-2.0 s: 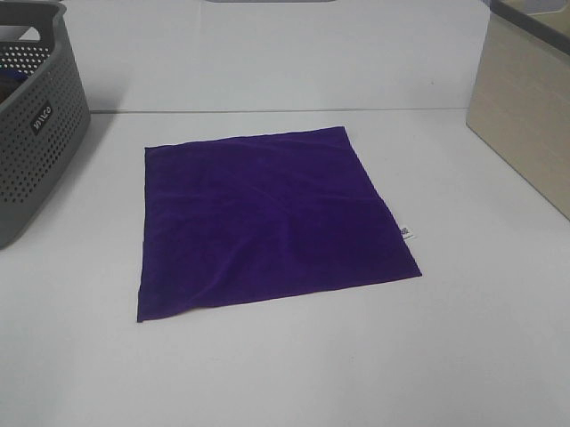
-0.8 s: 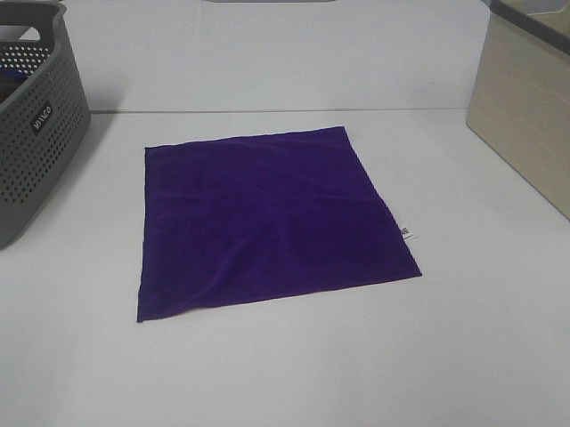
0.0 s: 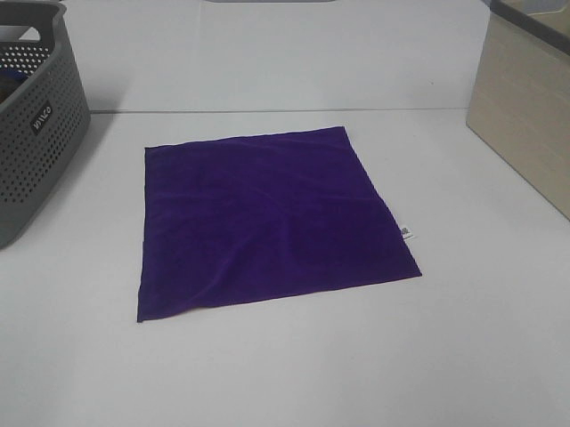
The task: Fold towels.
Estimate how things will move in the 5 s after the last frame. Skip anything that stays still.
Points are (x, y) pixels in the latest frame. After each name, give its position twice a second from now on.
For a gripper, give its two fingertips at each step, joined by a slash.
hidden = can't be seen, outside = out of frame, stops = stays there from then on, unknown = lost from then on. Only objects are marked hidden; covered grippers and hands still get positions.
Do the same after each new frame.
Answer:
purple towel: (265, 222) (265, 222) (265, 222) (265, 222) (265, 222) (265, 222) (265, 222) (266, 222) (267, 220) (269, 218) (266, 204)
left gripper: outside outside outside (72, 242)/(12, 263) (134, 281)/(64, 301) (148, 278)/(81, 299) (152, 278)/(85, 299) (161, 271)/(95, 296) (226, 257)/(162, 275) (220, 264)/(199, 271) (202, 240)/(191, 244)
right gripper: outside outside outside (496, 150)/(531, 170) (460, 193)/(489, 212) (419, 223)/(458, 236) (403, 222)/(444, 233) (399, 222)/(441, 233) (345, 223)/(389, 232) (337, 240)/(354, 240) (337, 210)/(347, 210)

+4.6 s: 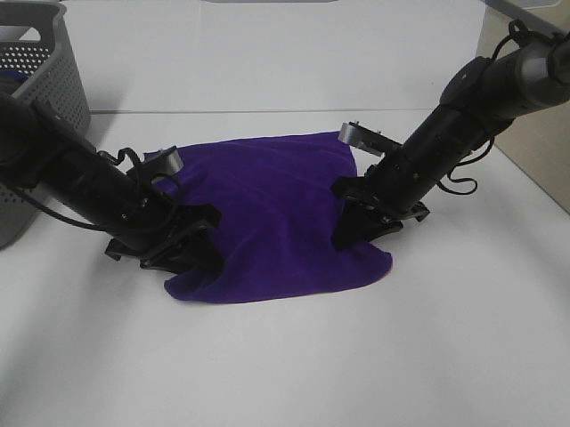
purple towel: (270, 218) (265, 201) (261, 184) (255, 155) (258, 158) (266, 161) (266, 162) (266, 162) (273, 161) (279, 162) (271, 161)
left gripper: (219, 266)/(207, 270) (197, 233)/(187, 238) (175, 200)/(168, 206) (177, 143)/(171, 147) (188, 149)/(181, 154) (199, 148)/(166, 154) (175, 147)/(118, 161) (171, 162)/(120, 182) (212, 159)/(158, 177) (218, 168)/(189, 176) (209, 160)/(202, 163)
right gripper: (336, 243)/(347, 242) (337, 202)/(347, 202) (338, 161)/(346, 161) (322, 114)/(330, 114) (322, 125)/(330, 125) (324, 127)/(364, 123) (357, 131)/(407, 118) (361, 101)/(416, 89) (361, 101)/(416, 89) (361, 101)/(416, 89) outside

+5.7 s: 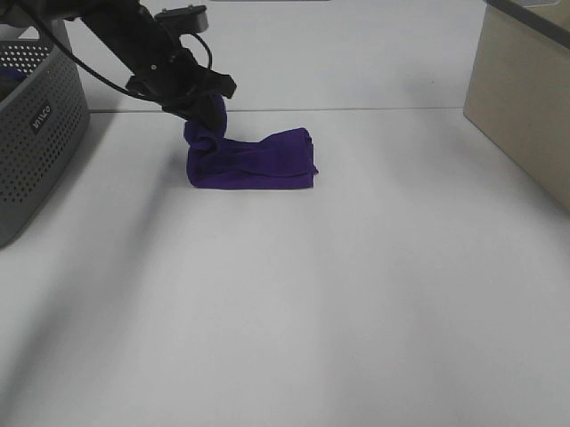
purple towel: (248, 158) (258, 160) (264, 159) (264, 155) (264, 155) (264, 155) (264, 155) (264, 156) (265, 155) stops
left gripper: (220, 123)/(213, 127) (253, 144)/(246, 148) (278, 129)/(269, 133) (313, 95)/(278, 102) (220, 28)/(183, 28) (99, 47)/(56, 45) (92, 55)/(47, 53) (93, 61)/(46, 59) (93, 61)/(46, 59) (91, 60)/(44, 58) (85, 63)/(36, 57)
right gripper: outside outside outside outside outside (224, 82)/(232, 89) (223, 127)/(231, 133) (232, 161)/(239, 166) (279, 142)/(286, 147) (289, 124)/(301, 128) (292, 59)/(330, 56)

